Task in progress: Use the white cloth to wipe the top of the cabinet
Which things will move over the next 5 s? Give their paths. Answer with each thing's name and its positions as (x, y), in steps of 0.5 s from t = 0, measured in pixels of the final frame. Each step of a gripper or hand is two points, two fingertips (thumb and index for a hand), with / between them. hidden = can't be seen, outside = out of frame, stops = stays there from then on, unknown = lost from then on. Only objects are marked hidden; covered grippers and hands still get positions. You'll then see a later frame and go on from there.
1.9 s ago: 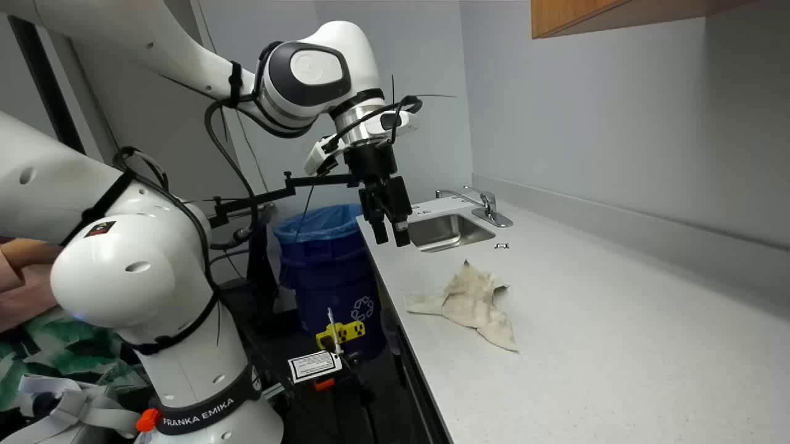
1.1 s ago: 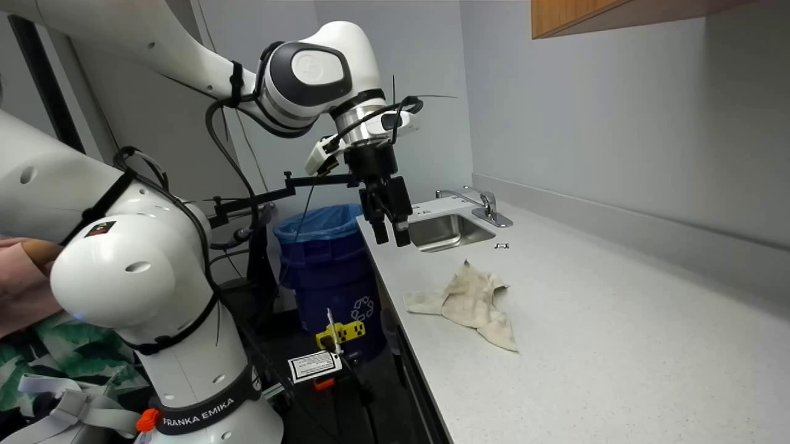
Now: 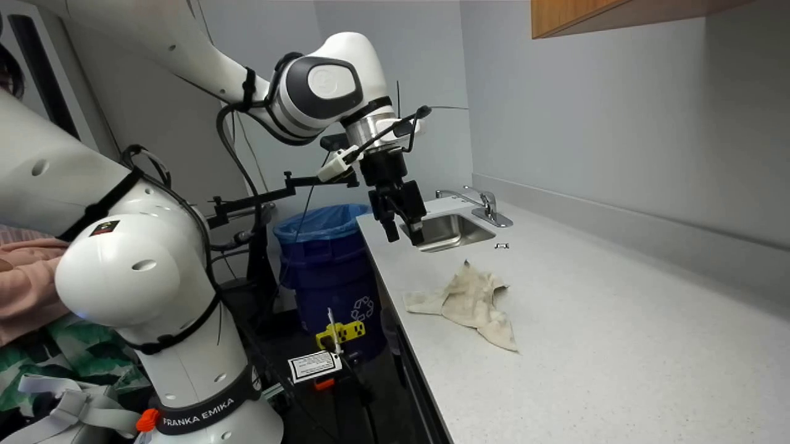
white cloth: (470, 303) (470, 303) (470, 303) (470, 303) (470, 303) (470, 303) (470, 303) (470, 301) (468, 298) (465, 293) (462, 288)
human hand: outside (30, 257)/(38, 265) (26, 256)/(35, 264) (19, 256)/(28, 265) (25, 261)/(36, 271) (33, 263)/(47, 274) (38, 264)/(54, 275) (39, 264)/(56, 275) (36, 262)/(50, 271) (32, 263)/(45, 273) (27, 266)/(40, 276)
gripper: (418, 244)/(396, 241) (431, 247)/(407, 242) (428, 263)/(406, 253) (427, 268)/(405, 257) (425, 279)/(404, 268) (428, 296)/(406, 284) (433, 307)/(412, 294) (434, 309)/(417, 295) (431, 304)/(425, 298) (427, 276)/(426, 275) (429, 255)/(428, 253)

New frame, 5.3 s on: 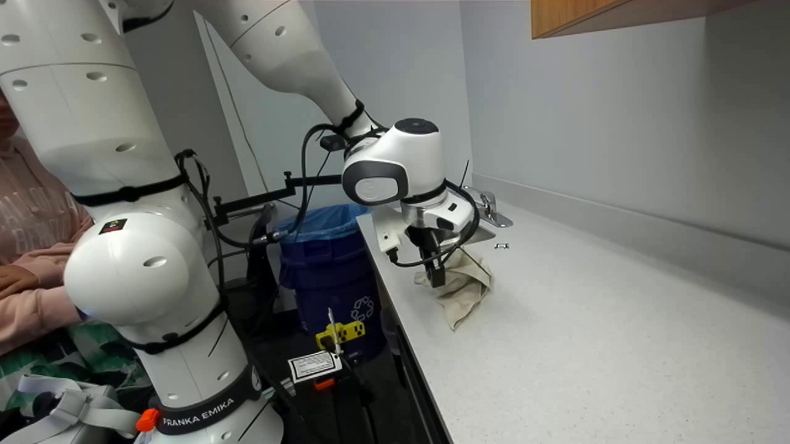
white cloth: (459, 285) (468, 293) (473, 296) (473, 297) (472, 298) (472, 298) (472, 298) (473, 300) (478, 303) (483, 312) (487, 328)
human hand: (25, 268)/(37, 279) (29, 267)/(42, 278) (25, 263)/(38, 272) (27, 261)/(40, 269) (34, 261)/(49, 270) outside outside outside outside (42, 274)/(56, 283) (40, 270)/(55, 280)
gripper: (433, 282)/(432, 279) (453, 320)/(452, 316) (460, 331)/(458, 311) (456, 303)/(451, 282) (458, 278)/(449, 262) (468, 272)/(460, 264) (468, 275)/(468, 275) (468, 292)/(468, 292) (474, 301)/(474, 301) (481, 309)/(481, 309) (482, 322)/(482, 322)

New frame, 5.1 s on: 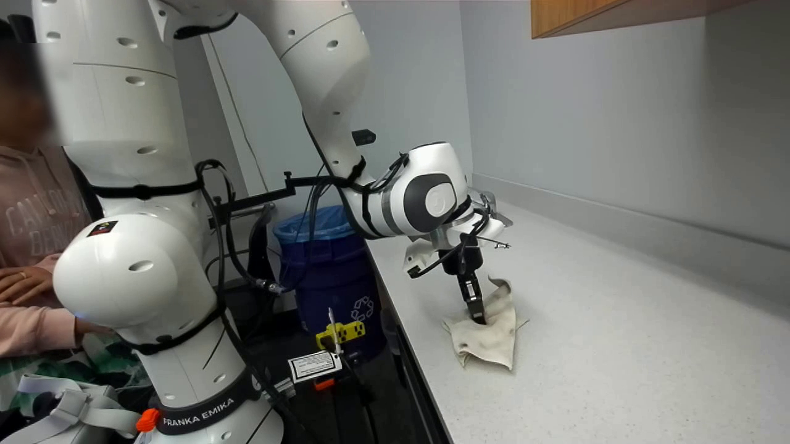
white cloth: (488, 331) (483, 327) (478, 298) (476, 307) (475, 316) (473, 325) (470, 335) stops
human hand: (39, 270)/(54, 280) (44, 250)/(58, 260) outside outside outside (41, 263)/(60, 275) (42, 258)/(60, 267) (36, 260)/(52, 267) (32, 263)/(47, 271) (33, 263)/(48, 272) (39, 266)/(54, 276)
gripper: (481, 325)/(481, 324) (477, 321)/(477, 321) (468, 277)/(468, 277) (467, 274)/(467, 274) (478, 292)/(478, 292) (476, 310)/(476, 310) (477, 310)/(477, 310) (475, 297)/(475, 297) (453, 312)/(453, 312) (452, 320)/(452, 320) (454, 326)/(454, 326)

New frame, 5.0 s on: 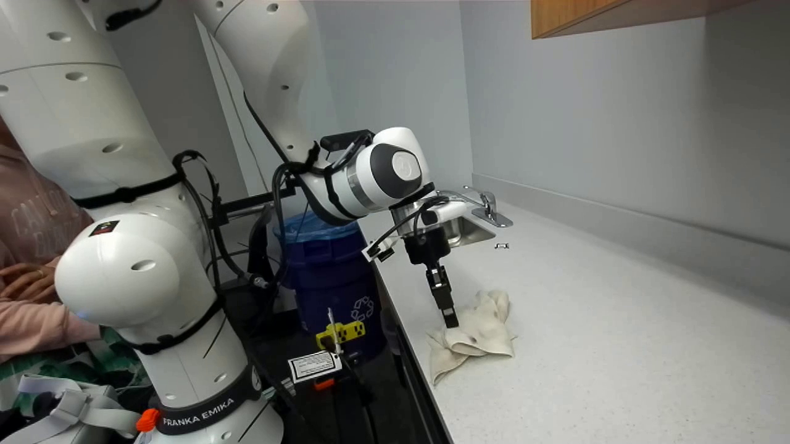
white cloth: (472, 334) (473, 332) (483, 322) (479, 304) (475, 286) (479, 281) (496, 301) (502, 311) (486, 291) (461, 271) (467, 274)
human hand: (39, 266)/(54, 276) (40, 268)/(54, 278) (44, 261)/(56, 271) outside outside outside (43, 250)/(54, 259) outside outside outside outside
gripper: (454, 326)/(454, 326) (461, 334)/(460, 334) (471, 327)/(471, 326) (465, 292)/(465, 292) (459, 273)/(459, 273) (477, 281)/(477, 280) (493, 304)/(492, 304) (495, 318)/(495, 317) (484, 296)/(484, 296) (454, 271)/(454, 271) (457, 270)/(457, 270)

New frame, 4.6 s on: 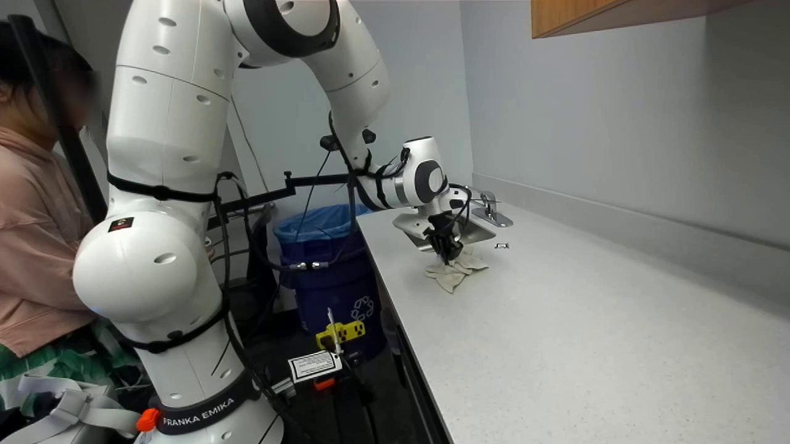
white cloth: (456, 268) (469, 275) (480, 284) (486, 293) (489, 299) (487, 295) (485, 291) (486, 292) (485, 295) (459, 277) (452, 273)
human hand: outside outside (62, 250)/(80, 262) (66, 250)/(81, 260) (67, 250)/(81, 260) (58, 251)/(73, 263) (49, 253)/(65, 266) (45, 253)/(60, 266) (51, 250)/(65, 263) outside (41, 245)/(57, 258)
gripper: (452, 269)/(452, 269) (460, 272)/(460, 272) (480, 292)/(480, 292) (484, 308)/(484, 307) (478, 297)/(478, 297) (460, 278)/(460, 278) (465, 279)/(465, 279) (482, 298)/(482, 297) (480, 300)/(480, 299) (449, 274)/(449, 274) (448, 272)/(448, 272)

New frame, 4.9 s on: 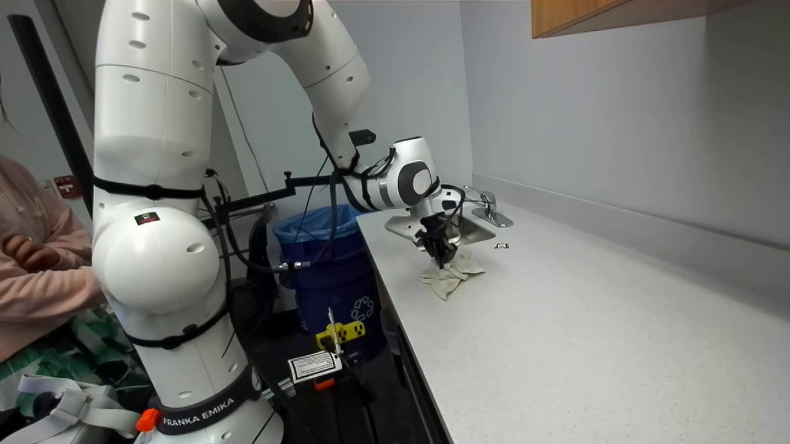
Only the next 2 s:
gripper: (446, 272)/(446, 272) (454, 266)/(454, 266) (445, 247)/(437, 245) (443, 225)/(420, 225) (440, 216)/(415, 216)

